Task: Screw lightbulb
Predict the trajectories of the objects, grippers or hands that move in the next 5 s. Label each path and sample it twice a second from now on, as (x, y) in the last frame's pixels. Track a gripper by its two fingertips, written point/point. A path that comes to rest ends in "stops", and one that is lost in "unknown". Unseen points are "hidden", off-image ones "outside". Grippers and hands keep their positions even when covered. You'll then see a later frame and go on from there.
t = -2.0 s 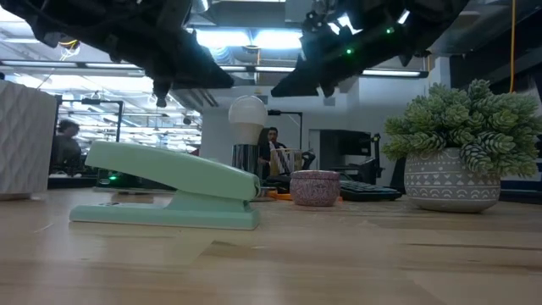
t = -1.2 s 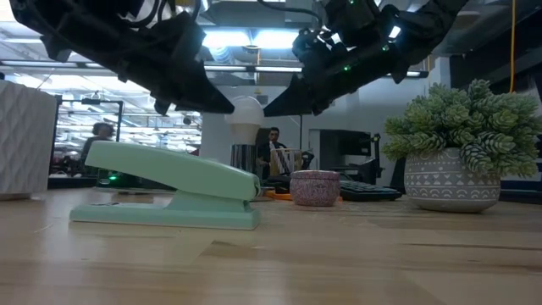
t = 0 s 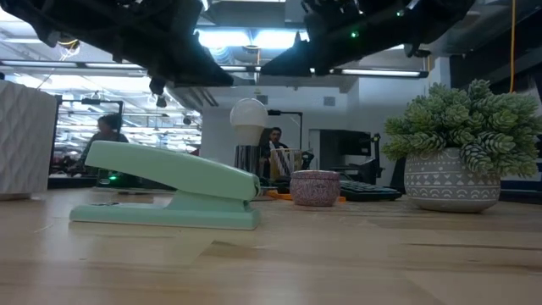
robot's left gripper: (229, 80)/(229, 80) (233, 101)/(233, 101) (232, 107)/(232, 107) (227, 111)/(227, 111) (227, 104)/(227, 104) (230, 69)/(230, 69) (232, 75)/(232, 75) (232, 74)/(232, 74) (233, 76)/(233, 76) (240, 92)/(240, 92) (240, 113)/(240, 113)
robot's right gripper: (263, 72)/(263, 72) (262, 105)/(262, 105) (261, 106)/(261, 106) (259, 104)/(259, 104) (257, 95)/(257, 95) (268, 68)/(268, 68) (269, 79)/(269, 79) (267, 76)/(267, 76) (260, 43)/(260, 43) (261, 71)/(261, 72) (264, 103)/(265, 103)

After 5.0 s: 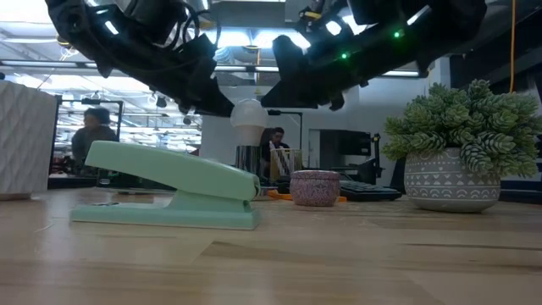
robot's left gripper: (240, 113)/(240, 113) (238, 114)/(238, 114) (238, 114)/(238, 114) (237, 114)/(237, 114) (237, 94)/(237, 93) (234, 81)/(234, 81) (237, 108)/(237, 108) (236, 104)/(236, 104) (247, 74)/(247, 74) (238, 103)/(238, 103) (236, 109)/(236, 109)
robot's right gripper: (264, 103)/(265, 103) (266, 109)/(267, 109) (271, 114)/(271, 114) (271, 121)/(271, 121) (270, 114)/(270, 114) (263, 69)/(263, 70) (265, 103)/(265, 103) (272, 111)/(273, 111) (272, 93)/(273, 93) (264, 87)/(265, 87) (267, 108)/(267, 108)

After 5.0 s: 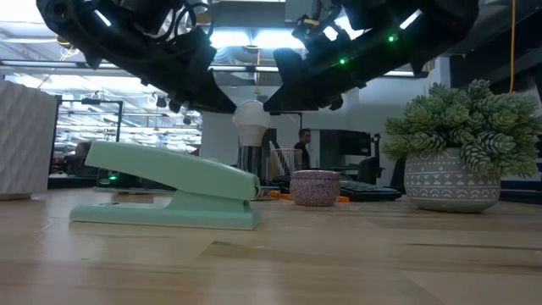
robot's left gripper: (236, 109)/(236, 109) (236, 105)/(236, 105) (247, 70)/(247, 70) (235, 108)/(235, 108) (232, 115)/(232, 115) (231, 114)/(231, 114) (233, 108)/(233, 108) (233, 77)/(233, 77) (235, 116)/(235, 116) stops
robot's right gripper: (267, 108)/(267, 108) (269, 111)/(269, 112) (270, 83)/(271, 83) (261, 90)/(262, 90) (264, 109)/(264, 109) (267, 110)/(268, 110) (266, 110)/(267, 110) (264, 70)/(264, 70) (259, 102)/(259, 102) (263, 110)/(263, 110) (268, 111)/(268, 111)

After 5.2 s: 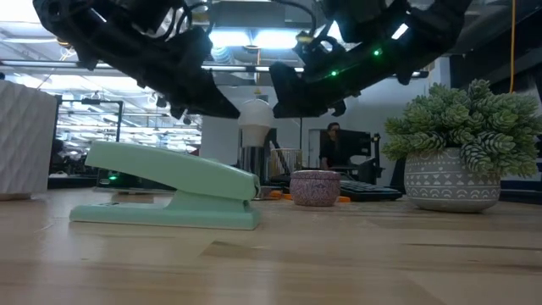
robot's left gripper: (237, 114)/(237, 114) (235, 113)/(235, 113) (235, 95)/(235, 95) (235, 88)/(235, 88) (234, 95)/(234, 95) (236, 98)/(236, 98) (245, 110)/(245, 110) (242, 118)/(242, 118) (237, 128)/(237, 128) (232, 125)/(232, 125) (225, 91)/(225, 91)
robot's right gripper: (271, 113)/(272, 113) (271, 112)/(272, 112) (279, 76)/(279, 76) (284, 56)/(285, 57) (272, 86)/(284, 97) (261, 128)/(277, 134) (259, 133)/(274, 139) (261, 135)/(276, 140) (263, 137)/(278, 142) (262, 137)/(277, 142) (255, 131)/(270, 138)

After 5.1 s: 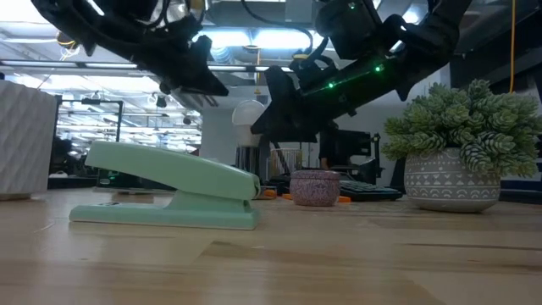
chrome lamp socket: (247, 174) (247, 174) (247, 174) (246, 174) (248, 174) (253, 174) (253, 174) (254, 173) stops
robot's left gripper: (227, 92)/(227, 91) (241, 111)/(241, 111) (242, 112)/(242, 112) (243, 114)/(243, 114) (238, 123)/(238, 123) (235, 124)/(235, 124) (232, 98)/(232, 98) (244, 107)/(244, 107) (241, 106)/(241, 106) (241, 106)/(241, 106) (239, 96)/(239, 96)
robot's right gripper: (255, 130)/(269, 138) (253, 127)/(268, 135) (251, 130)/(266, 138) (246, 130)/(260, 137) (247, 134)/(261, 139) (248, 135)/(262, 140) (248, 138)/(262, 142) (248, 138)/(262, 142) (248, 138)/(262, 142) (249, 134)/(259, 136) (247, 134)/(258, 136)

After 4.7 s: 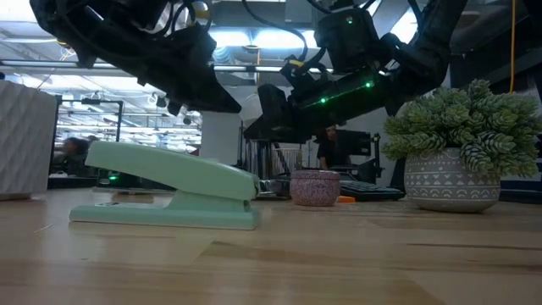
white light bulb: (257, 118) (257, 117) (257, 118) (259, 119) (261, 119) (263, 119) (264, 118) (266, 115) stops
chrome lamp socket: (258, 170) (258, 170) (255, 171) (258, 172) (261, 172) (263, 172) (264, 172) (266, 170) (269, 168) stops
robot's left gripper: (238, 107)/(238, 107) (241, 98)/(241, 98) (243, 102)/(243, 102) (242, 106)/(242, 106) (244, 97)/(244, 97) (245, 102)/(245, 102) (249, 85)/(249, 85) (250, 88)/(250, 88) (251, 91)/(251, 91) (236, 120)/(236, 120) (235, 142)/(235, 142)

